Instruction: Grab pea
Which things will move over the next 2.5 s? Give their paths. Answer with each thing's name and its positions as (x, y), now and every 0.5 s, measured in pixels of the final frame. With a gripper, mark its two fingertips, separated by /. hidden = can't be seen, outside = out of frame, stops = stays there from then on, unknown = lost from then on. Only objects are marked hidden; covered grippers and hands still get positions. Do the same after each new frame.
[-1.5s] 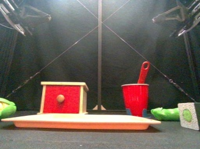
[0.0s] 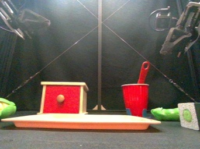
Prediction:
left gripper: (50, 22)/(49, 24) (50, 23)/(49, 25) (49, 24)/(49, 26) (49, 26)/(48, 27) (49, 27)/(48, 28) (49, 27)/(48, 29)
right gripper: (161, 53)/(163, 54) (166, 66)/(166, 67) (171, 80)/(169, 80) (176, 94)/(173, 93) (178, 108)/(167, 105) (177, 118)/(165, 112)

